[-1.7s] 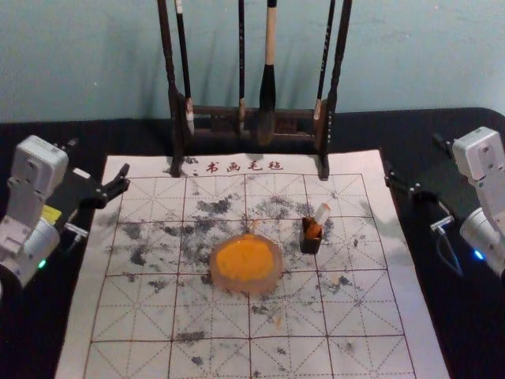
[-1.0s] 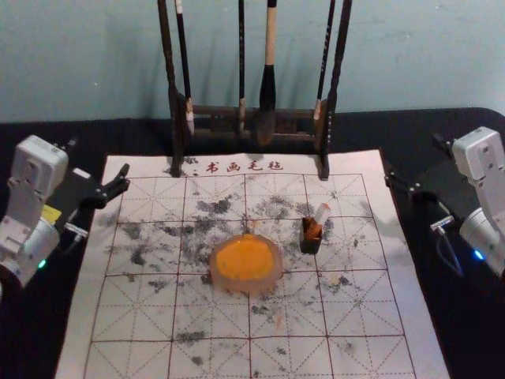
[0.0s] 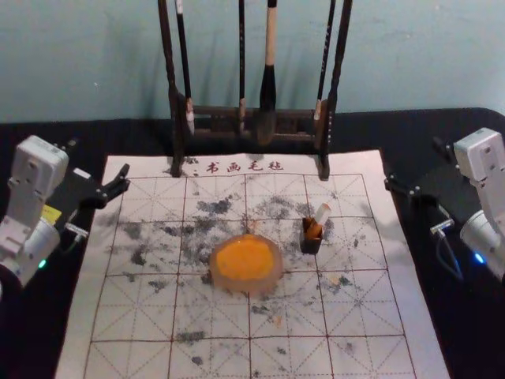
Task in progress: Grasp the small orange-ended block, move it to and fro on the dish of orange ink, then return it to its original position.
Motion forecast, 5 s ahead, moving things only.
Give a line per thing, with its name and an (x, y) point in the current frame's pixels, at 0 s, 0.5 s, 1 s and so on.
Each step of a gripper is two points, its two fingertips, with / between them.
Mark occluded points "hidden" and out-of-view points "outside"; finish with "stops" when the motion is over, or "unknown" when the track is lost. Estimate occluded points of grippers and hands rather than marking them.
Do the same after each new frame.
small orange-ended block: (317, 222) (317, 222) (317, 222) (317, 222) (317, 222) (317, 222) (317, 223) (316, 223) (315, 224) (315, 217) (309, 191)
robot's right gripper: (387, 164)/(433, 139) (361, 214)/(403, 192) (308, 223)/(348, 209) (297, 208)/(339, 202) (295, 209)/(337, 202) (291, 209)/(333, 201) (295, 208)/(329, 201) (305, 206)/(320, 203) (311, 206)/(317, 205) (309, 201)/(314, 199) (313, 162)/(318, 159)

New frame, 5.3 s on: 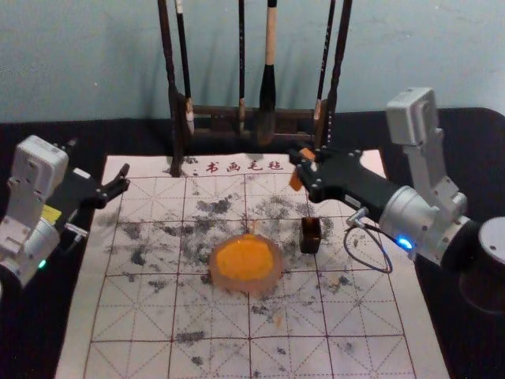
small orange-ended block: (301, 170) (276, 193) (251, 216) (247, 228) (244, 231) (245, 229) (250, 229) (258, 235) (259, 246) (254, 245) (247, 242)
robot's right gripper: (291, 150)/(297, 146) (249, 167)/(253, 162) (232, 200)/(235, 194) (234, 214)/(237, 209) (230, 215)/(233, 210) (231, 211)/(234, 206) (236, 212)/(239, 207) (245, 219)/(248, 214) (246, 230)/(249, 224) (232, 235)/(235, 230) (223, 231)/(226, 226)

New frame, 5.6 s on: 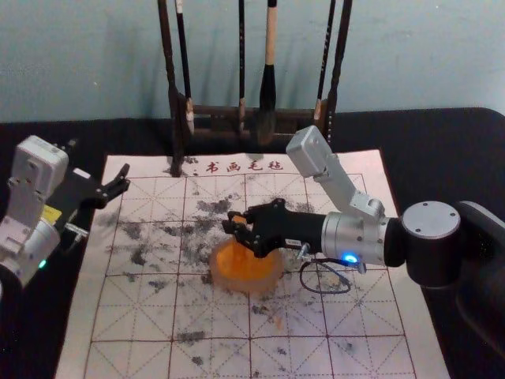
small orange-ended block: (239, 238) (252, 236) (256, 245) (247, 253) (240, 249) (239, 238) (249, 235) (250, 240) (247, 247) (245, 254) (238, 245)
robot's right gripper: (225, 221)/(229, 216) (239, 219)/(242, 214) (246, 228)/(249, 223) (231, 240)/(234, 235) (219, 235)/(222, 230) (223, 221)/(226, 217) (237, 218)/(240, 214) (250, 218)/(254, 213) (248, 231)/(251, 226) (232, 238)/(236, 233) (221, 229)/(224, 224)

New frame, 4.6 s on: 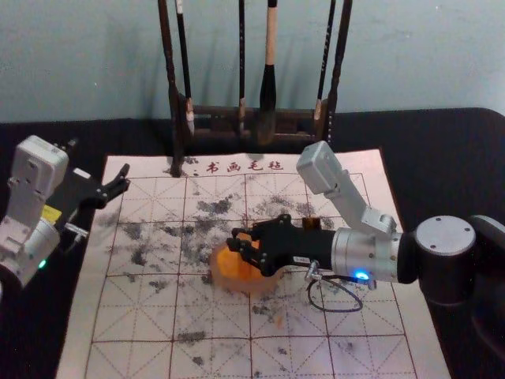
small orange-ended block: (245, 255) (237, 243) (240, 232) (245, 221) (275, 201) (312, 183) (316, 200) (320, 216) (319, 217) (318, 220) (315, 223)
robot's right gripper: (229, 238)/(232, 233) (221, 225)/(224, 221) (229, 215)/(232, 210) (233, 210)/(237, 206) (258, 173)/(263, 169) (315, 159)/(320, 157) (322, 183)/(327, 180) (315, 193)/(320, 191) (315, 193)/(321, 191) (314, 199)/(320, 197) (311, 202)/(316, 200)

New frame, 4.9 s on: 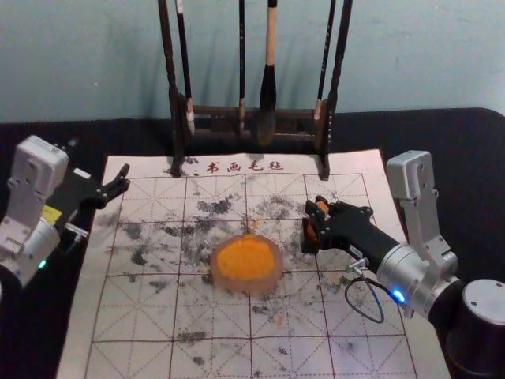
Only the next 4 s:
robot's right gripper: (311, 201)/(317, 198) (309, 206)/(314, 203) (308, 206)/(314, 203) (298, 209)/(321, 197) (292, 193)/(335, 174) (346, 150)/(394, 141) (350, 182)/(396, 171) stops

